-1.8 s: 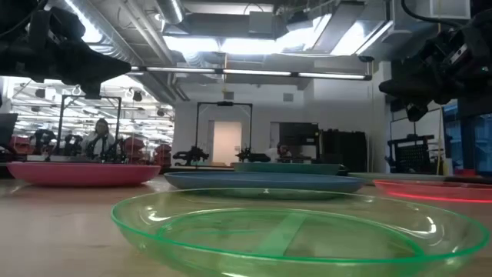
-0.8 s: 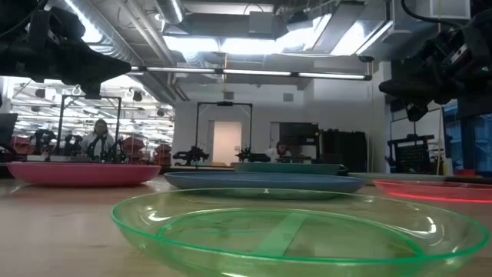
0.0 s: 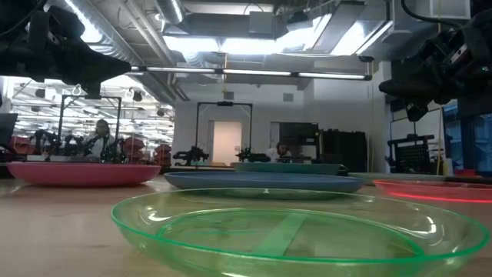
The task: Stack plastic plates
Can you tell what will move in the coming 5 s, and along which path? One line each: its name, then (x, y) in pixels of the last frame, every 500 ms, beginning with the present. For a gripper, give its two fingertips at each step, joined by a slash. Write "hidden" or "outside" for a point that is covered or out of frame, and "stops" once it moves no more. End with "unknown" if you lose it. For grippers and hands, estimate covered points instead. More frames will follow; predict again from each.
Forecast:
dark green plate: (287, 169) (287, 169) (287, 169) (287, 169) (287, 169) (285, 169) (289, 155) (261, 123) (249, 134) (251, 163) (251, 165)
robot's left gripper: (130, 66)/(130, 66) (121, 8)/(121, 7) (132, 13)/(132, 13) (133, 12)/(133, 12) (133, 12)/(133, 12) (134, 13)/(134, 13) (134, 13)/(134, 13) (134, 14)/(134, 13) (136, 19)/(136, 19) (137, 22)/(137, 19) (139, 27)/(138, 22)
robot's right gripper: (381, 86)/(381, 86) (378, 83)/(378, 83) (362, 81)/(362, 81) (324, 113)/(325, 113) (315, 159)/(313, 154) (316, 178)/(314, 171) (306, 162)/(306, 161) (270, 109)/(270, 109) (282, 149)/(282, 149) (299, 160)/(290, 158) (341, 102)/(332, 103)

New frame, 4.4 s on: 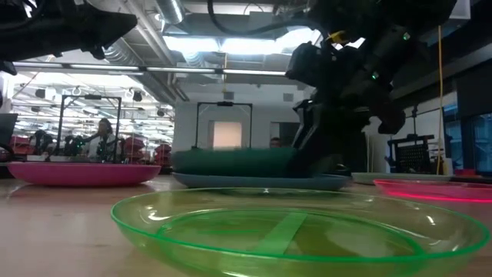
pale grey-green plate: (398, 178) (398, 178) (398, 178) (398, 178) (398, 178) (398, 178) (364, 169) (319, 139) (275, 120) (260, 142) hidden
robot's left gripper: (137, 22)/(137, 19) (139, 26)/(138, 21) (147, 36)/(146, 32) (169, 74)/(168, 71) (172, 80)/(172, 78) (172, 80)/(172, 78) (172, 80)/(172, 78) (172, 80)/(172, 77) (174, 75)/(173, 73) stops
robot's right gripper: (292, 162)/(286, 160) (331, 102)/(320, 105) (360, 130)/(359, 128) (364, 152)/(370, 149) (370, 170)/(378, 168) (373, 184)/(376, 183) (350, 165)/(350, 165) (309, 116)/(309, 116) (277, 79)/(277, 79) (258, 128)/(258, 128) (262, 137)/(259, 137)

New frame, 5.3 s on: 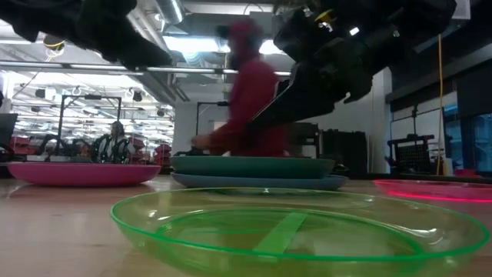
opaque pink plate: (84, 174) (84, 174) (84, 174) (90, 174) (105, 174) (153, 165) (201, 157) (249, 148) (247, 155) stops
translucent red plate: (441, 191) (441, 191) (441, 191) (441, 191) (441, 191) (441, 191) (441, 191) (441, 191) (441, 191) (441, 191) (430, 190)
robot's left gripper: (171, 60)/(169, 56) (145, 71)/(132, 60) (97, 150)/(80, 146) (80, 185)/(65, 187) (84, 177)/(83, 177) (155, 89)/(154, 89) (236, 98)/(236, 98) (240, 142)/(239, 143) (231, 37)/(227, 34) outside outside
robot's right gripper: (252, 118)/(248, 122) (251, 114)/(246, 120) (250, 116)/(246, 121) (251, 118)/(247, 122) (286, 110)/(277, 113) (350, 62)/(335, 71) (372, 68)/(353, 78) (378, 69)/(360, 78) (409, 106)/(396, 110) (413, 157)/(408, 158) (404, 174)/(401, 175)

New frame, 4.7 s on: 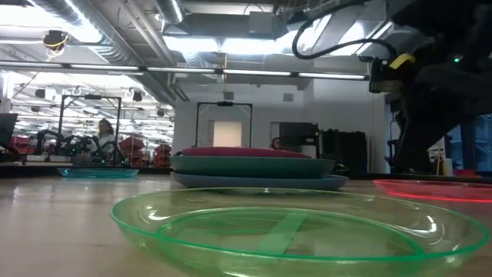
dark green plate: (252, 168) (249, 168) (246, 168) (241, 167) stops
blue plate: (260, 183) (256, 183) (252, 183) (248, 183) stops
translucent red plate: (441, 191) (422, 189) (403, 187) (376, 170) (323, 149) (253, 137) hidden hidden hidden hidden hidden
robot's right gripper: (397, 161)/(395, 164) (408, 194)/(404, 191) (396, 193)/(394, 192) (384, 159)/(384, 159) (328, 114)/(328, 114) (260, 126)/(260, 126) (258, 155)/(259, 154) (257, 116)/(259, 114) (302, 73)/(305, 89) (329, 144)/(340, 157) (331, 181)/(344, 188)

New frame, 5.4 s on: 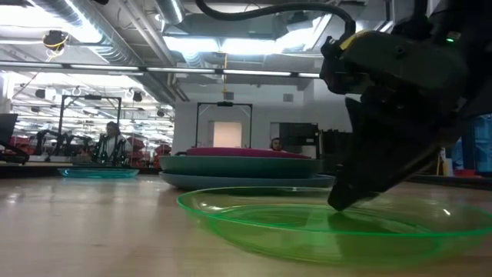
translucent green plate: (337, 223) (344, 219) (307, 184) (269, 149) (252, 144) hidden hidden hidden hidden hidden hidden
robot's right gripper: (331, 205)/(342, 207) (330, 192)/(331, 192) (305, 88)/(305, 88) (277, 88)/(277, 88) (262, 134)/(263, 134) (298, 101)/(301, 109) (467, 96)/(451, 110) outside outside outside outside

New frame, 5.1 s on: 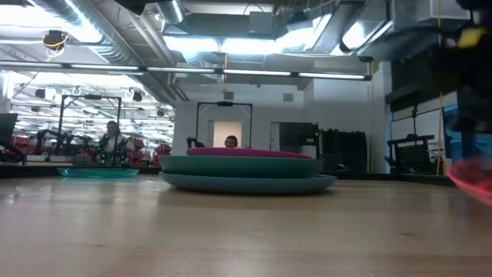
translucent orange plate: (483, 182) (306, 110) (264, 123) hidden hidden hidden hidden hidden hidden hidden hidden
translucent teal plate: (98, 172) (98, 172) (98, 172) (98, 172) (98, 172) (98, 172) (100, 169) (104, 162) (104, 162) (96, 172) (93, 172)
robot's left gripper: outside outside outside outside (186, 46)/(186, 47) (171, 106)/(172, 109) (118, 147)/(120, 150) (113, 169)/(115, 174) (119, 173)/(120, 178) (127, 159)/(128, 163) (119, 173)/(120, 178)
robot's right gripper: outside (325, 101)/(325, 101) (293, 114)/(293, 114) (275, 135)/(275, 135) (274, 101)/(278, 107) outside/(298, 6) outside outside/(310, 6) outside/(309, 9) stops

